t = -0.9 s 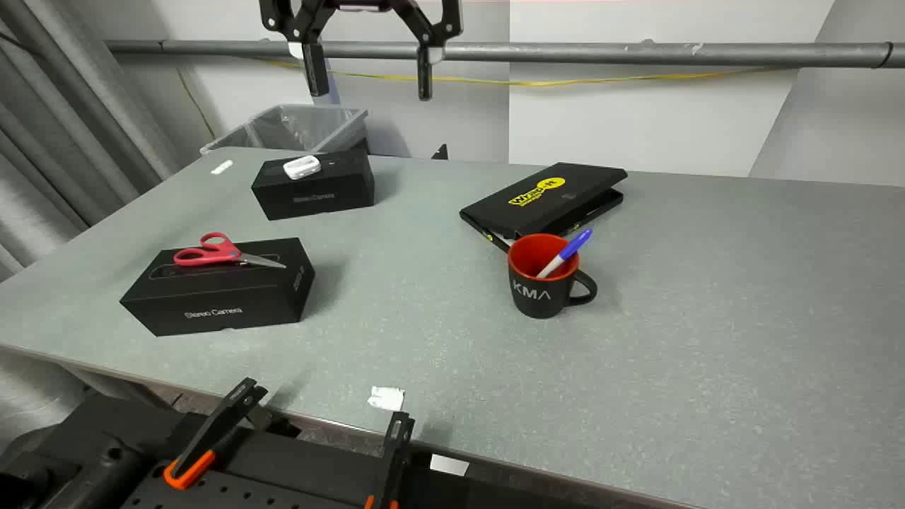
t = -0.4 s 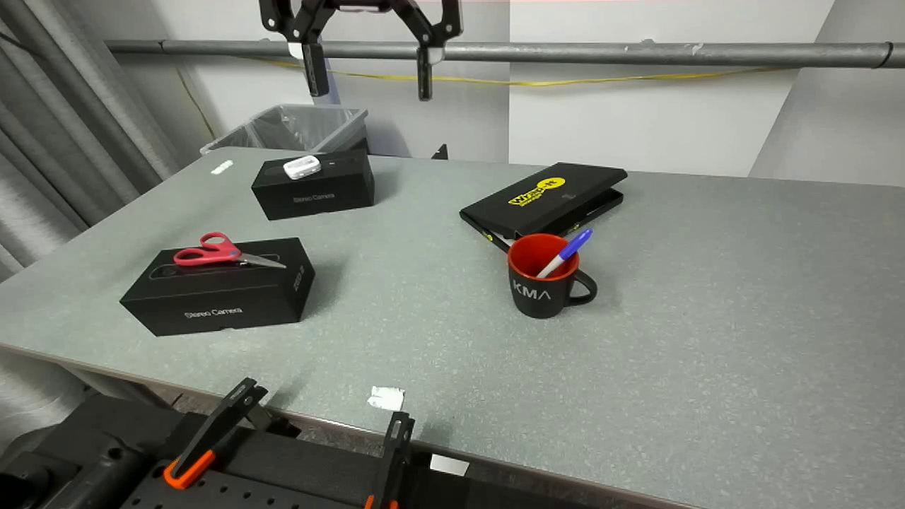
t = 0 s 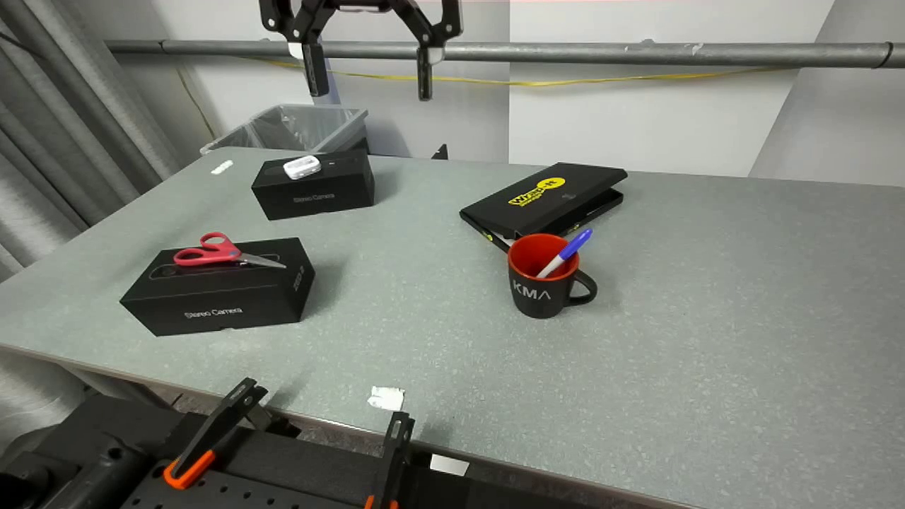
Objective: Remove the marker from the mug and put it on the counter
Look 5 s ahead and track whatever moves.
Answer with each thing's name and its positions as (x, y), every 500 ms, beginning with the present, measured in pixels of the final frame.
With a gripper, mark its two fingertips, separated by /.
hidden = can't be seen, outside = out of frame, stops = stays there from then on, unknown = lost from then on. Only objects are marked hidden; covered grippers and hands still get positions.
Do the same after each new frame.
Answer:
white marker with blue cap: (557, 262) (557, 262) (557, 262) (557, 262) (557, 262) (557, 262) (557, 262) (557, 262) (552, 267) (552, 246) (497, 217)
gripper: (426, 96)/(328, 95) (447, 95)/(355, 94) (570, 143)/(488, 132) (582, 166)/(500, 152) (591, 195)/(518, 180) (614, 246)/(549, 230) (637, 252)/(571, 234) (597, 252)/(567, 240) (573, 241)/(564, 237) (576, 213)/(566, 209) (523, 166)/(511, 164)

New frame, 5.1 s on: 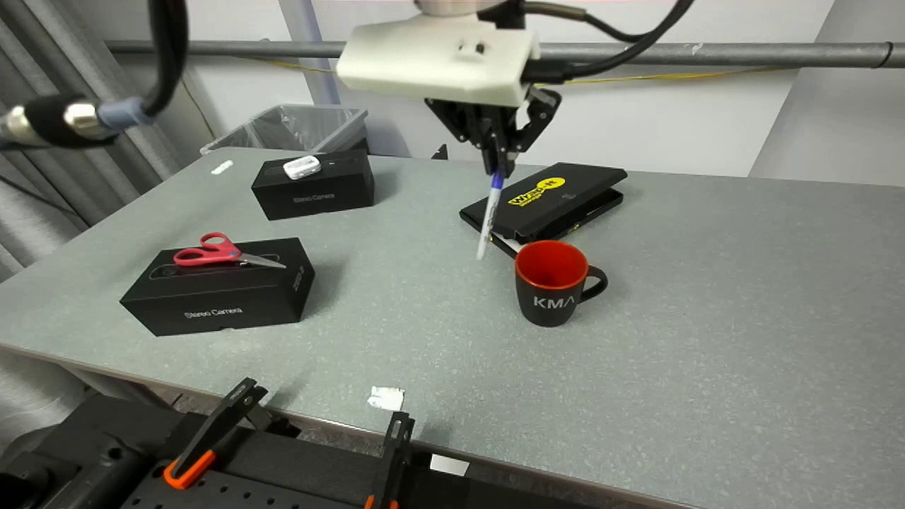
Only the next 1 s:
white marker with blue cap: (489, 213) (437, 278) (443, 286)
gripper: (507, 171)/(495, 169) (443, 244)/(433, 244) (452, 254)/(434, 254)

